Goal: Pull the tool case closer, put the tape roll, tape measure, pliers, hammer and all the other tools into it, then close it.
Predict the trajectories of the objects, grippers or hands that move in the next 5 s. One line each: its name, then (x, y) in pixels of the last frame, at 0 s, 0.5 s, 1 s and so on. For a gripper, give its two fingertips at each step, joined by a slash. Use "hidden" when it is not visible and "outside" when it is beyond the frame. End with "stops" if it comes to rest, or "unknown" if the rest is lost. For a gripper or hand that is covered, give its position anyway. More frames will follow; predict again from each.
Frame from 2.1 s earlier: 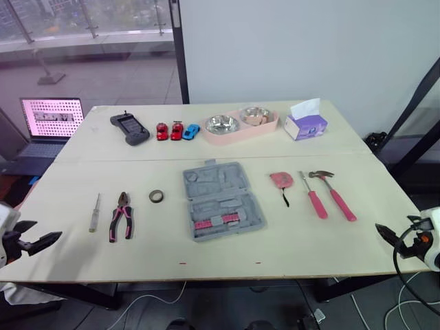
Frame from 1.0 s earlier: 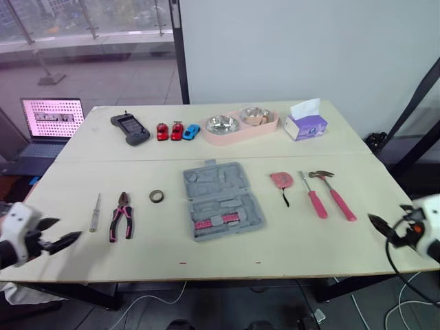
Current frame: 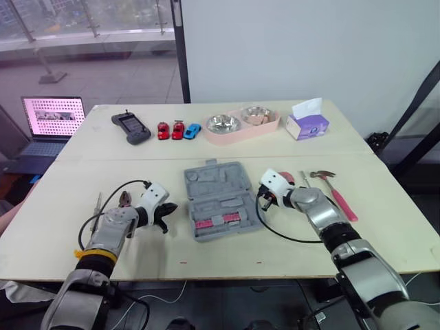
grey tool case: (222, 201) (222, 201) (217, 217) (217, 231) (218, 238) (220, 242) stops
left gripper: (176, 205)/(178, 206) (190, 199)/(192, 200) (185, 213)/(186, 215) (183, 225)/(185, 227) (185, 231)/(186, 232) (186, 236)/(187, 237) (187, 239)/(189, 240) (188, 238)/(189, 240) (175, 237)/(176, 239) (119, 239)/(129, 243) (40, 241)/(65, 250)
right gripper: (261, 189)/(258, 192) (248, 188)/(246, 191) (246, 205)/(244, 208) (247, 219)/(245, 221) (250, 227)/(248, 229) (254, 233)/(252, 235) (258, 237)/(257, 240) (260, 238)/(259, 240) (285, 232)/(283, 235) (338, 228)/(327, 235) (400, 227)/(376, 243)

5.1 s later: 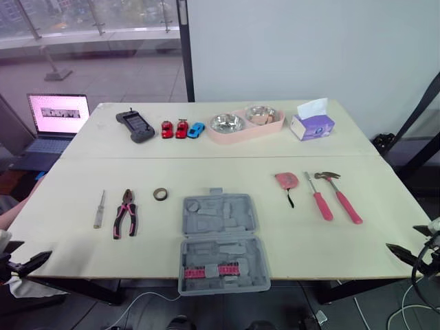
black tape roll: (160, 194) (160, 194) (159, 194) (155, 193) (156, 193) (157, 192) (158, 190) (158, 190) (158, 190) (157, 187) (155, 181)
left gripper: (25, 242)/(52, 251) (91, 213)/(110, 228) (151, 190)/(161, 211) (160, 192)/(169, 211) (164, 196)/(170, 204) (161, 197)/(165, 202) (157, 197)/(159, 200) (154, 183)/(163, 195) (157, 188)/(166, 203) (158, 186)/(166, 196) (157, 181)/(162, 186)
right gripper: (412, 227)/(386, 244) (326, 205)/(307, 229) (252, 189)/(241, 217) (251, 194)/(239, 221) (258, 195)/(243, 220) (258, 194)/(243, 219) (257, 194)/(241, 218) (257, 196)/(239, 219) (261, 200)/(243, 222) stops

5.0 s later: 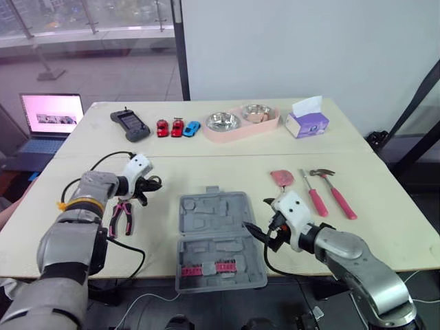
black tape roll: (155, 181) (167, 189) (179, 197) (189, 204) stops
left gripper: (157, 181)/(162, 186) (170, 189)/(174, 195) (182, 197)/(185, 204) (193, 203)/(194, 212) (193, 197)/(193, 209) (187, 186)/(190, 191) (191, 193)/(194, 198) (195, 199)/(197, 205) (186, 182)/(188, 186) (92, 208)/(102, 218) (93, 214)/(106, 231)
right gripper: (263, 200)/(243, 222) (258, 199)/(239, 221) (254, 197)/(235, 220) (251, 196)/(231, 219) (251, 195)/(232, 218) (251, 193)/(232, 217) (251, 194)/(232, 217) (251, 194)/(232, 218) (269, 187)/(249, 209) (346, 204)/(320, 220) (346, 206)/(322, 217)

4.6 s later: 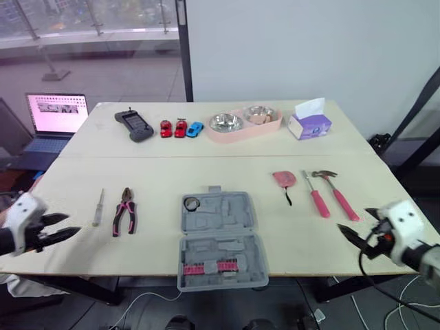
pink tape measure: (285, 180) (285, 180) (285, 180) (284, 180) (281, 179) (281, 180) (280, 196) (283, 236) (287, 248) (286, 249) (282, 247)
left gripper: (69, 216)/(82, 228) (99, 214)/(112, 231) (129, 212)/(141, 235) (155, 210)/(167, 238) (164, 209)/(176, 238) (167, 209)/(180, 237) (171, 208)/(185, 236) (178, 208)/(189, 236) (180, 210)/(190, 238) (181, 212)/(190, 241) (182, 213)/(191, 242)
right gripper: (364, 209)/(337, 223) (342, 206)/(318, 215) (319, 202)/(299, 207) (299, 198)/(282, 199) (290, 194)/(276, 195) (284, 196)/(280, 197) (285, 214)/(282, 214) (289, 255)/(285, 255) (290, 267)/(286, 267) (295, 267)/(283, 268) (284, 243)/(282, 265)

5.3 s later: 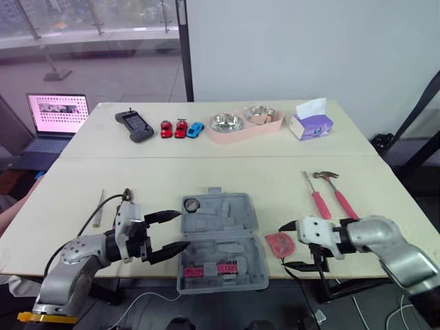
pink tape measure: (280, 245) (281, 245) (281, 245) (283, 248) (285, 251) (282, 244) (277, 231) (245, 207) (235, 204) stops
left gripper: (182, 213)/(191, 242) (179, 218)/(189, 248) (177, 219)/(188, 249) (176, 218)/(188, 248) (177, 216)/(188, 245) (177, 214)/(189, 244) (176, 214)/(189, 243) (169, 207)/(182, 234) (163, 205)/(177, 231) stops
right gripper: (278, 230)/(281, 264) (268, 233)/(280, 262) (269, 233)/(282, 259) (274, 236)/(280, 261) (278, 237)/(278, 264) (276, 230)/(275, 257) (272, 218)/(270, 244) (244, 198)/(241, 218) (234, 197)/(233, 214) (236, 195)/(235, 211) (238, 191)/(237, 205)

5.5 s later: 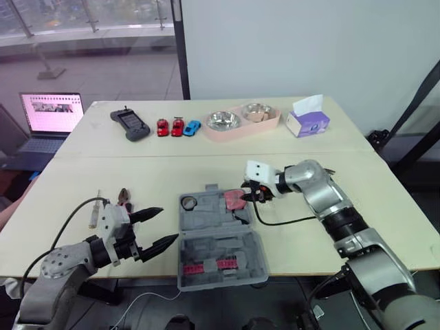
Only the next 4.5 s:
left gripper: (164, 209)/(179, 234) (163, 209)/(178, 233) (160, 208)/(175, 233) (130, 213)/(147, 235) (65, 226)/(86, 243) (26, 241)/(49, 259) (39, 235)/(63, 248) (82, 225)/(110, 223) (108, 202)/(134, 199) (114, 212)/(136, 209)
right gripper: (241, 186)/(240, 198) (236, 188)/(233, 198) (236, 194)/(232, 203) (262, 200)/(253, 212) (333, 213)/(314, 232) (391, 240)/(368, 258) (366, 229)/(343, 248) (285, 191)/(265, 213) (257, 193)/(238, 217) (254, 186)/(236, 212)

